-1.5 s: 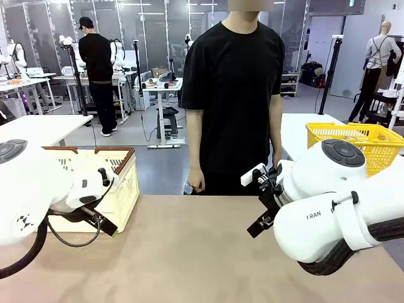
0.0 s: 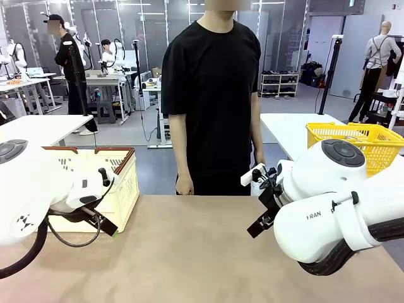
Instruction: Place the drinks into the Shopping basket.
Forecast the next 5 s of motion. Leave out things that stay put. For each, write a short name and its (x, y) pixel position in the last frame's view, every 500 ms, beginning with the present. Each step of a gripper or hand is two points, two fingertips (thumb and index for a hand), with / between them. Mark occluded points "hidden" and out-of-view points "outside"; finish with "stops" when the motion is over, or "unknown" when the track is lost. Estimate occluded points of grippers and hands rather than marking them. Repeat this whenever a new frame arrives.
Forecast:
green soda can: hidden hidden hidden hidden hidden hidden hidden hidden hidden (293, 126) (298, 188)
hand on the left: (192, 193)/(187, 196) (197, 193)/(192, 196) (202, 193)/(197, 196) (206, 193)/(202, 196) (222, 191)/(218, 195) (244, 188)/(240, 192) (290, 151)/(292, 160) (320, 136)/(324, 144) (322, 114)/(330, 123) (292, 121)/(300, 132) (293, 178)/(297, 188)
hand on the right: (258, 166)/(261, 170) outside outside outside outside outside outside outside outside (268, 170)/(266, 175) (264, 169)/(263, 174)
robot's left gripper: (114, 233)/(94, 219) (114, 233)/(94, 219) (115, 225)/(92, 212) (129, 204)/(99, 192) (131, 199)/(99, 188) (121, 202)/(89, 193) (103, 222)/(73, 218) (92, 231)/(62, 229) stops
robot's right gripper: (273, 219)/(252, 234) (273, 219)/(252, 234) (275, 207)/(252, 223) (272, 172)/(242, 191) (273, 171)/(242, 190) (287, 182)/(256, 199) (307, 209)/(276, 218) (313, 224)/(280, 226) stops

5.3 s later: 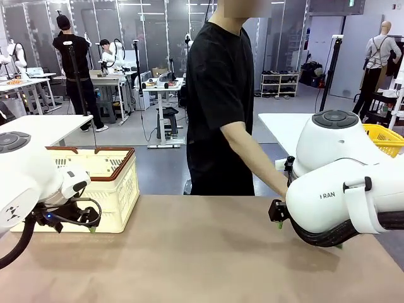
green soda can: (324, 236) (326, 240) (329, 243) (331, 241) (332, 239) (332, 239) (332, 239) (332, 239) (332, 239) stops
green soda can: hidden hidden hidden hidden hidden (326, 109) (295, 118) (242, 134) (207, 144) (203, 144) (205, 141)
hand on the left: (313, 220)/(320, 230) (276, 208)/(278, 216) (239, 196)/(236, 201) (219, 191)/(216, 195) (205, 191)/(202, 195) (195, 191)/(191, 195) (197, 177)/(196, 183) (204, 153)/(208, 162) (205, 139)/(212, 150) (200, 138)/(207, 149) (203, 137)/(210, 145)
hand on the right: outside outside (264, 163)/(263, 167) (295, 137)/(301, 140) (316, 126)/(327, 128) (320, 112)/(330, 107) (298, 112)/(306, 109) (258, 134)/(264, 138) (228, 152)/(232, 160) (222, 163)/(225, 169) (226, 164)/(227, 170)
robot's right gripper: (313, 224)/(280, 226) (313, 224)/(280, 226) (312, 224)/(280, 226) (335, 196)/(312, 212) (362, 179)/(345, 196) (362, 178)/(345, 194) (349, 193)/(338, 209) (347, 215)/(339, 231) (347, 227)/(343, 244) (339, 231)/(335, 247) (334, 232)/(330, 246)

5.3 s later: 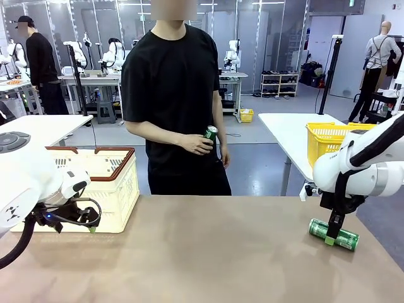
green soda can: (334, 235) (333, 232) (326, 223) (305, 214) (271, 223) (242, 234) (228, 241) (225, 243) stops
green soda can: (208, 140) (214, 139) (221, 139) (217, 139) (210, 140) (205, 140) (206, 141) (209, 141) stops
hand on the left: (205, 136)/(213, 142) (211, 136)/(218, 140) (218, 136)/(225, 141) (215, 136)/(222, 141) (207, 136)/(215, 142) (202, 136)/(209, 142) (202, 137)/(209, 142) (205, 137)/(212, 142) stops
hand on the right: (223, 163)/(225, 169) (230, 165)/(231, 171) (239, 168)/(239, 174) (237, 169)/(237, 175) (229, 169)/(230, 175) (225, 169)/(227, 175) outside outside outside outside outside
robot's right gripper: (333, 234)/(329, 245) (330, 236)/(328, 240) (326, 225)/(319, 234) (309, 213)/(299, 220) (268, 225)/(258, 233) (244, 236)/(233, 245) (230, 241)/(219, 250) (227, 243)/(216, 252) (228, 236)/(213, 249) (232, 222)/(218, 236) (268, 211)/(254, 224)

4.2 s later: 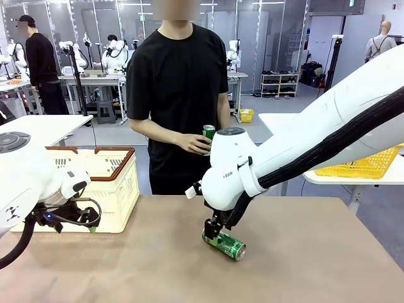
green soda can: (208, 141) (210, 141) (211, 141) (212, 141) (212, 141) (212, 142) (214, 144) (218, 148) (232, 178) (237, 206) (235, 215)
hand on the left: (204, 136)/(211, 141) (205, 136)/(213, 142) (207, 136)/(214, 142) (208, 136)/(215, 143) (208, 137)/(215, 143) (208, 138)/(215, 144) (210, 139)/(217, 146) (214, 143)/(222, 150) (226, 171)/(235, 181) (229, 198)/(236, 210) (224, 201)/(226, 212)
hand on the right: outside outside outside (229, 168)/(230, 173) (230, 168)/(231, 174) (230, 169)/(231, 175) (230, 169)/(232, 174) (232, 168)/(233, 173) (235, 165)/(235, 170) (238, 161)/(239, 166) (248, 159)/(250, 164)
robot's left gripper: (92, 230)/(62, 229) (92, 230)/(62, 229) (92, 230)/(62, 229) (92, 230)/(62, 229) (92, 230)/(62, 229) (92, 230)/(62, 229) (105, 238)/(74, 239) (159, 235)/(125, 241) (202, 224)/(172, 232) (215, 227)/(186, 236) (182, 236)/(150, 245)
robot's right gripper: (228, 231)/(213, 244) (242, 217)/(228, 231) (290, 210)/(277, 223) (335, 212)/(324, 226) (342, 216)/(332, 230) stops

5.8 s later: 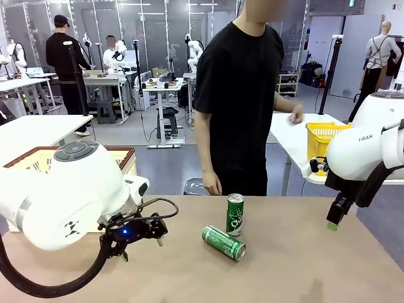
blue drink can: hidden hidden hidden (335, 105) (286, 136) (246, 158) hidden hidden (224, 156) (227, 156) (235, 157)
hand on the left: (221, 192)/(217, 196) (214, 192)/(210, 195) (203, 191)/(199, 195) (196, 191)/(192, 195) (184, 188)/(179, 193) (169, 188)/(165, 192) (162, 189)/(158, 193) (157, 190)/(152, 193) (157, 190)/(153, 194) (161, 191)/(157, 194) (167, 190)/(163, 194)
hand on the right: (291, 120)/(295, 124) (341, 124)/(351, 126) (343, 127)/(353, 128) (335, 104)/(346, 112) (283, 133)/(294, 142) (246, 159)/(252, 164) (231, 161)/(236, 164) (223, 158)/(228, 162) (225, 157)/(230, 162) (229, 157)/(234, 160) (234, 159)/(241, 162)
robot's left gripper: (161, 242)/(129, 256) (181, 232)/(150, 246) (199, 232)/(168, 244) (198, 232)/(167, 244) (211, 233)/(181, 246) (228, 233)/(202, 249) (238, 231)/(213, 246) (235, 227)/(214, 245) (230, 227)/(211, 247) (227, 230)/(209, 250) (228, 232)/(212, 252)

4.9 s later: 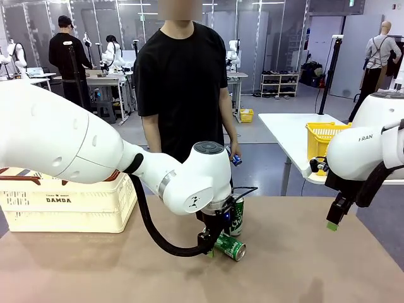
green soda can: (224, 243) (223, 244) (221, 247) (222, 250) (220, 239) (213, 220) (206, 215) (193, 203) (164, 175) (131, 150) (95, 144)
blue drink can: (232, 157) (245, 160) (258, 165) (272, 169) (277, 173) (276, 176) (268, 178) (258, 176) (251, 173) (245, 171) (242, 170)
hand on the left: (167, 190)/(163, 194) outside outside outside outside outside (183, 180)/(178, 184) (178, 180)/(173, 184) (173, 182)/(168, 185) (168, 183)/(163, 185) (165, 181)/(160, 184)
hand on the right: (232, 158)/(239, 161) (244, 162)/(251, 164) (257, 167)/(264, 169) (270, 171)/(278, 174) (275, 175)/(282, 178) (273, 177)/(282, 181) (264, 179)/(274, 183) (255, 178)/(265, 181) (247, 175)/(257, 178) (240, 173)/(250, 176) (237, 172)/(247, 175)
robot's left gripper: (228, 232)/(211, 252) (227, 236)/(213, 253) (224, 241)/(217, 249) (224, 242)/(217, 250) (228, 235)/(215, 247) (216, 206)/(199, 216) (212, 205)/(193, 214) (210, 205)/(192, 214) (197, 185)/(180, 194) (133, 146)/(120, 155) (95, 140)/(83, 149)

